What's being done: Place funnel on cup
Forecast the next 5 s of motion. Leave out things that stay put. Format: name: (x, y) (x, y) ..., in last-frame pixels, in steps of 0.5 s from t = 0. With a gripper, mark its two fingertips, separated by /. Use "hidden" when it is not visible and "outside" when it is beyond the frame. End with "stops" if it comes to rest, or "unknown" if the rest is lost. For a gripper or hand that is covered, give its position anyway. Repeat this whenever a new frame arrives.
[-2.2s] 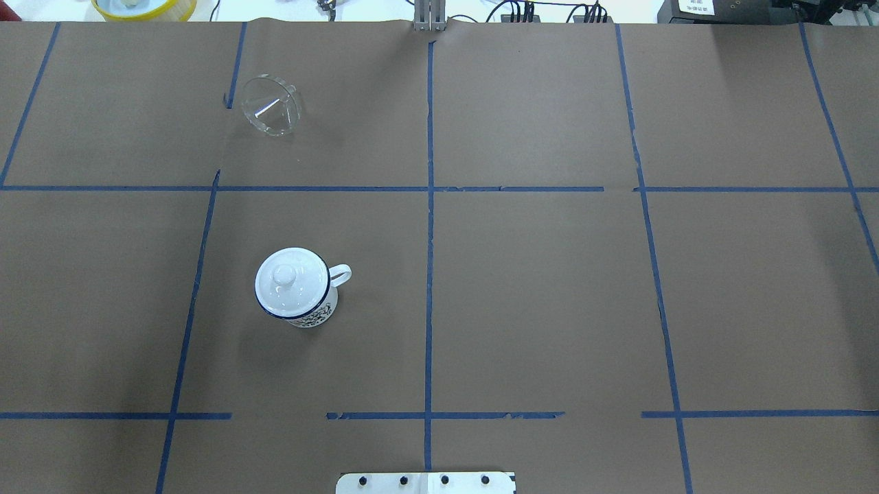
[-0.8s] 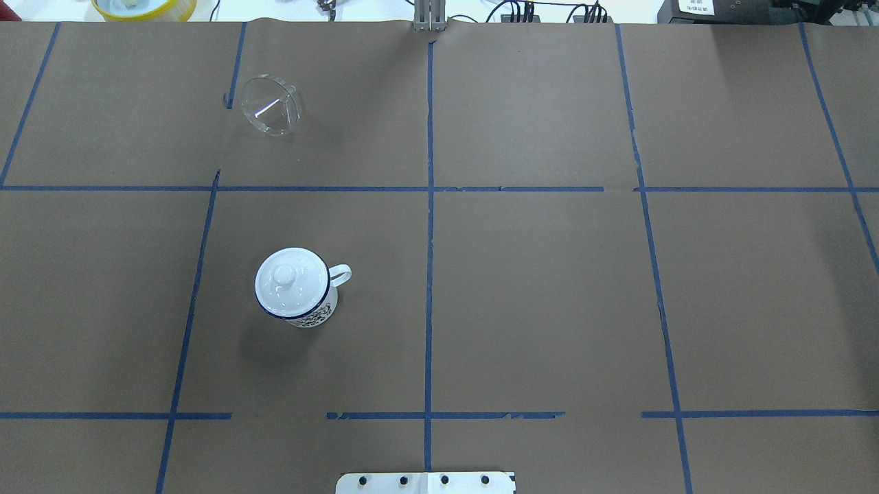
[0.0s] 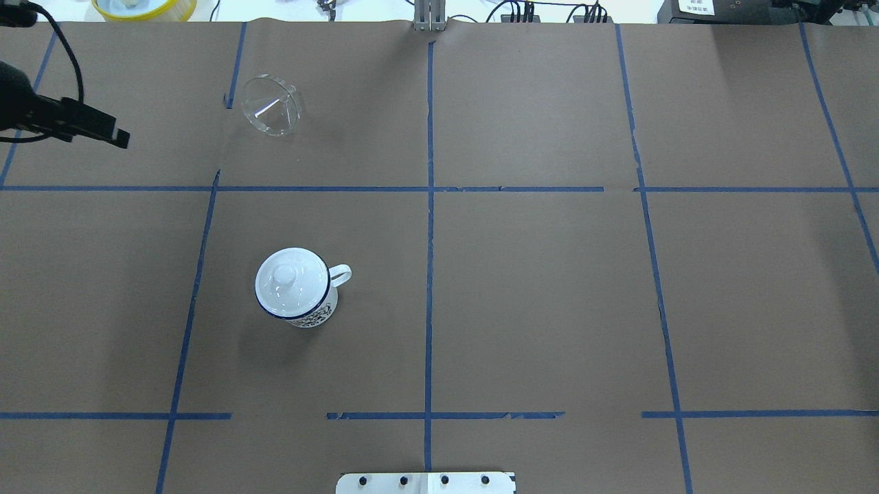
white cup lid with knob: (291, 281) (291, 281) (291, 281) (291, 281) (291, 281) (291, 281) (284, 277) (224, 258) (212, 271) (216, 292) (220, 306)
robot's left gripper: (74, 136)/(126, 143) (206, 214)/(262, 209) (253, 257)/(311, 249) (259, 273)/(316, 265) (268, 274)/(304, 269) (272, 275)/(302, 271) (268, 269)/(291, 267) (204, 242)/(229, 242) (179, 262)/(202, 262) (201, 287)/(221, 288) (205, 299)/(225, 300)

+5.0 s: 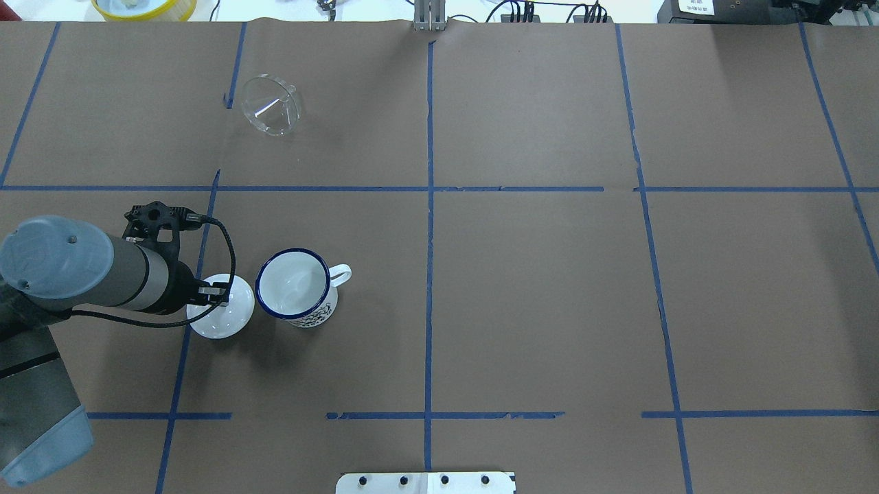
robot's left gripper: (205, 299)/(225, 300) (204, 299)/(224, 301) (189, 290)/(237, 293) (180, 217)/(233, 202) (230, 153)/(261, 116) (268, 121)/(286, 77) (274, 119)/(291, 78) (277, 104)/(286, 82) (276, 97)/(282, 82) stops

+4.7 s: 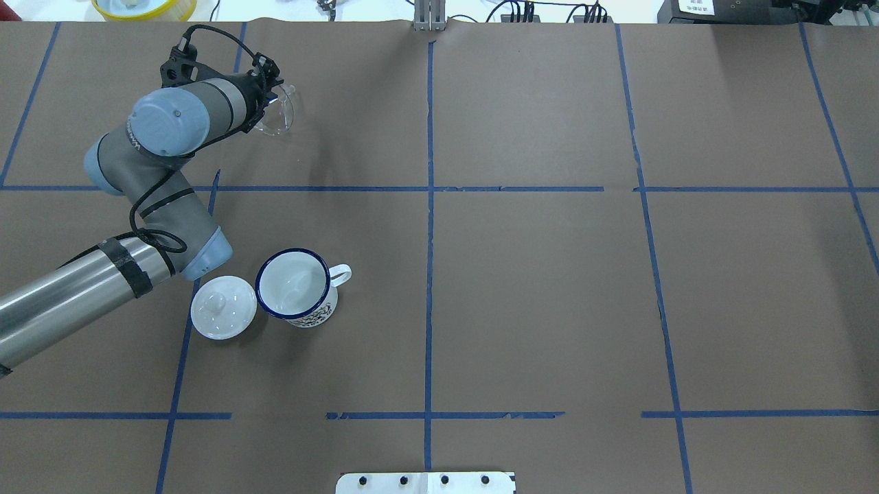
clear glass funnel: (271, 107) (271, 107) (272, 107) (273, 108) (274, 108) (253, 166) (254, 222) (269, 259) (289, 279) stops
robot's left gripper: (273, 94)/(278, 80) (272, 91)/(278, 77) (275, 84)/(276, 82) (287, 57)/(287, 55) (297, 54)/(298, 52) (281, 136)/(283, 134) (283, 223)/(285, 222) (304, 237)/(306, 236) (320, 263)/(322, 262) (320, 274)/(322, 274) (326, 277)/(329, 277)

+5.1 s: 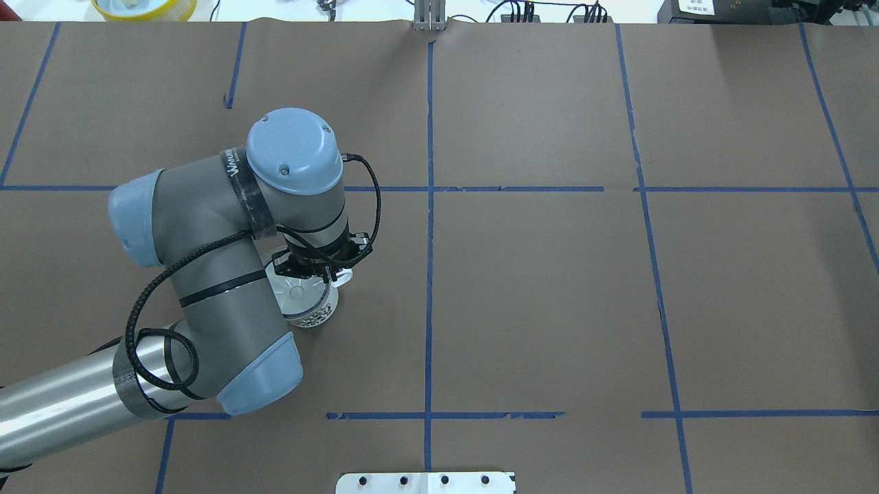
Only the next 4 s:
robot's left gripper: (326, 277)/(331, 276) (295, 271)/(339, 262) (187, 201)/(244, 204) outside/(33, 183) outside outside outside outside outside

